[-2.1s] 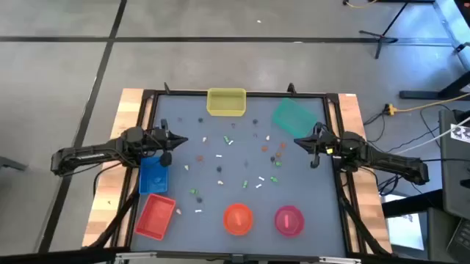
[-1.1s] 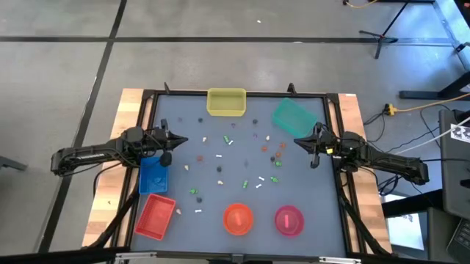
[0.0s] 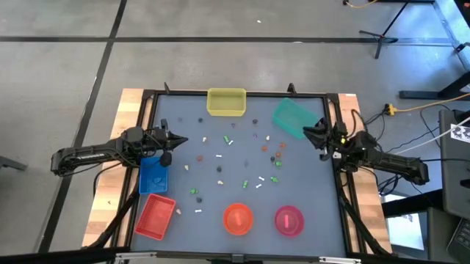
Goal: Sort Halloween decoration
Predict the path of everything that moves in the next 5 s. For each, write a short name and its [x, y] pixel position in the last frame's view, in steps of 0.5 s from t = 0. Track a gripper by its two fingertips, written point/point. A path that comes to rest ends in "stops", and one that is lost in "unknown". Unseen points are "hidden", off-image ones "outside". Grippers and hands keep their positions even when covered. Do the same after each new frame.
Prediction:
robot's right gripper: [304, 131]/[303, 128] [298, 126]/[298, 116] [280, 127]/[282, 117] [276, 139]/[278, 129] [275, 148]/[276, 139] [279, 154]/[279, 145] [280, 157]/[279, 149] [278, 159]/[277, 151] [278, 159]/[277, 152] [278, 157]/[278, 153] [273, 154]/[273, 149]

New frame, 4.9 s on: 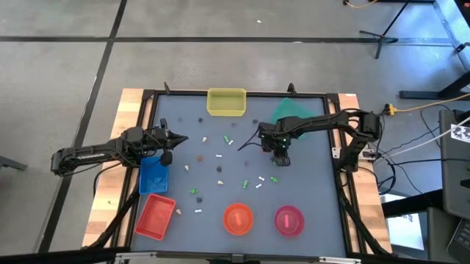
robot's left gripper: [188, 138]/[188, 138] [188, 138]/[188, 138] [188, 138]/[188, 138] [188, 136]/[188, 136] [188, 136]/[188, 136] [183, 130]/[183, 130] [182, 114]/[184, 120] [194, 110]/[197, 115] [184, 122]/[188, 126] [177, 134]/[181, 138] [179, 138]/[183, 142]
robot's right gripper: [276, 156]/[275, 151] [252, 136]/[252, 131] [231, 100]/[232, 94] [230, 95]/[231, 91] [231, 96]/[233, 88] [229, 98]/[232, 88] [245, 99]/[248, 89] [269, 116]/[271, 106] [276, 124]/[279, 114] [273, 127]/[276, 117] [274, 127]/[276, 117]

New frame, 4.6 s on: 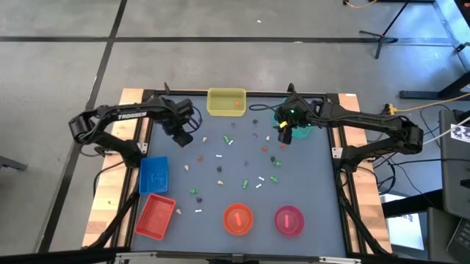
robot's left gripper: [177, 136]/[181, 140] [179, 139]/[183, 142] [180, 141]/[184, 144] [181, 141]/[183, 143] [182, 142]/[183, 143] [182, 142]/[182, 143] [192, 133]/[193, 134] [214, 110]/[215, 110] [217, 90]/[218, 91] [226, 97]/[227, 98] [224, 99]/[226, 100]

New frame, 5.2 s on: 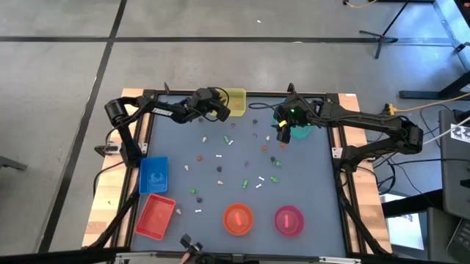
robot's left gripper: [224, 97]/[227, 100] [224, 97]/[227, 100] [226, 90]/[229, 93] [221, 86]/[224, 90] [214, 98]/[217, 102] [217, 103]/[219, 107] stops
robot's right gripper: [272, 126]/[274, 116] [272, 126]/[274, 116] [271, 125]/[273, 115] [258, 118]/[262, 109] [256, 118]/[259, 109] [252, 122]/[255, 114] [253, 125]/[256, 117] [254, 123]/[255, 119] [253, 123]/[254, 119] [254, 120]/[255, 116] [262, 116]/[262, 112]

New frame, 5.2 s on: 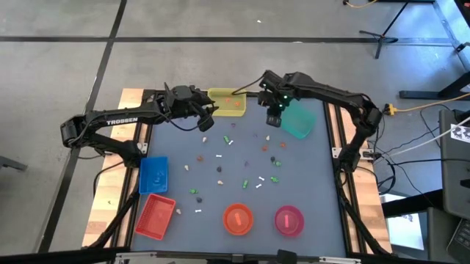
robot's left gripper: [216, 102]/[219, 107] [216, 102]/[219, 107] [215, 100]/[217, 104] [215, 99]/[217, 104] [209, 87]/[212, 91] [208, 92]/[211, 96] [202, 105]/[205, 108] [202, 110]/[205, 112] [201, 116]/[205, 118] stops
robot's right gripper: [269, 116]/[269, 112] [290, 119]/[292, 115] [291, 117]/[292, 114] [288, 122]/[292, 114] stops

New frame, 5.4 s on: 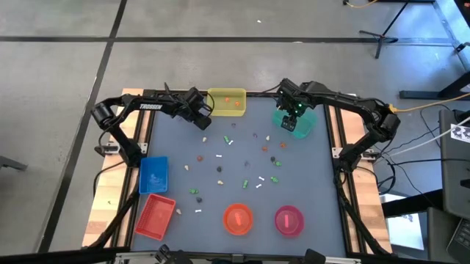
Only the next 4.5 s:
small black decoration: hidden hidden hidden hidden [247, 105] [272, 103] [289, 105] [289, 109] stops
robot's left gripper: [201, 119]/[203, 120] [201, 119]/[203, 120] [207, 122]/[208, 123] [226, 118]/[227, 119] [245, 103]/[246, 104] [272, 102]/[272, 104] [289, 103]/[290, 105] [288, 105]/[291, 109] [287, 102]/[290, 108] [283, 94]/[285, 98]
robot's right gripper: [287, 121]/[291, 113] [287, 121]/[291, 113] [288, 120]/[293, 111] [288, 116]/[293, 107] [282, 100]/[288, 91] [283, 88]/[289, 78] [284, 85]/[290, 75] [284, 86]/[290, 76] stops

